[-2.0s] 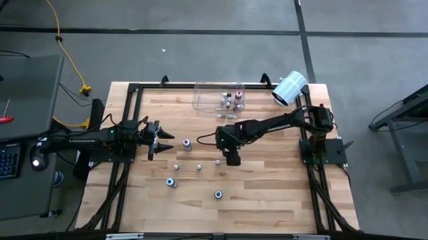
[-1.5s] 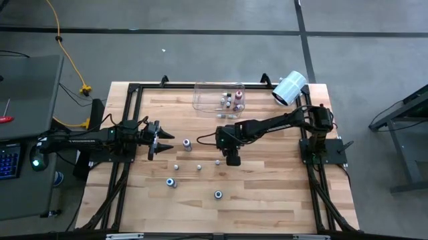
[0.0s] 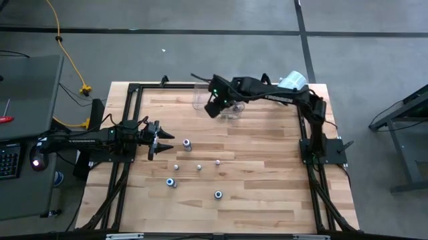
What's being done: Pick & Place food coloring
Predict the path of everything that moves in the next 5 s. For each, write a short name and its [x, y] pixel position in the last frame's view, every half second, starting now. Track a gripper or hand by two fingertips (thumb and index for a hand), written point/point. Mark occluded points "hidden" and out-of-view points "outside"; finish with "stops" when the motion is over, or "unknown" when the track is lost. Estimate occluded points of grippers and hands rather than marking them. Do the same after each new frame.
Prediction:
right gripper: [220, 103]/[217, 107] [221, 104]/[218, 108] [222, 106]/[220, 109] [224, 107]/[223, 111] [224, 107]/[223, 113] [222, 113]/[220, 120] [219, 120]/[217, 126] [217, 127]/[214, 133] [222, 146]/[218, 153] [223, 154]/[219, 160] [222, 159]/[218, 165]

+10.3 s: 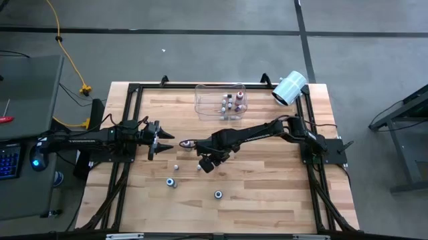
right gripper: [219, 161]/[217, 164] [221, 147]/[218, 150] [222, 133]/[219, 136] [227, 120]/[224, 123] [231, 107]/[229, 110] [233, 103]/[230, 106] [232, 105]/[230, 108] [231, 108]/[229, 111] [231, 110]/[228, 113] stops

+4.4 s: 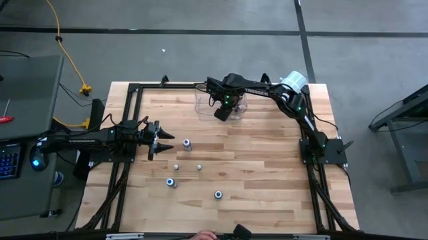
right gripper: [231, 109]/[227, 114] [230, 110]/[226, 115] [228, 111]/[224, 116] [224, 121]/[221, 127] [221, 133]/[219, 139] [233, 145]/[232, 151] [233, 152]/[232, 157] [218, 157]/[217, 163] [203, 162]/[202, 168] [199, 164]/[198, 170] [199, 165]/[198, 171]

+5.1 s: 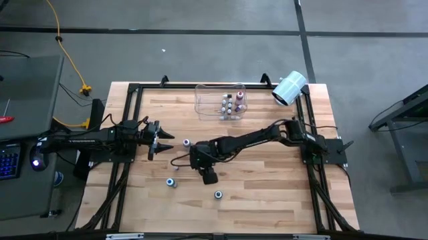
right gripper: [199, 165]/[199, 171] [199, 165]/[199, 169] [199, 165]/[199, 169] [199, 165]/[199, 169] [195, 161]/[195, 165] [197, 136]/[196, 140] [206, 111]/[205, 115] [220, 99]/[218, 103] [227, 93]/[226, 97] [230, 89]/[228, 93] [231, 95]/[229, 99]
human hand: outside outside outside outside outside outside outside outside outside [231, 239]/[236, 237] [241, 239]/[246, 238]

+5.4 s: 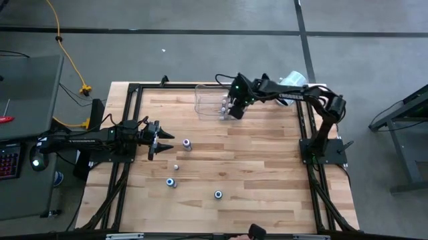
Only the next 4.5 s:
right gripper: [230, 101]/[229, 105] [232, 107]/[231, 111] [233, 106]/[231, 111] [232, 108]/[229, 114] [224, 121]/[222, 128] [214, 135]/[213, 143] [195, 151]/[193, 158] [181, 161]/[179, 169] [177, 162]/[176, 169] [177, 163]/[175, 170]

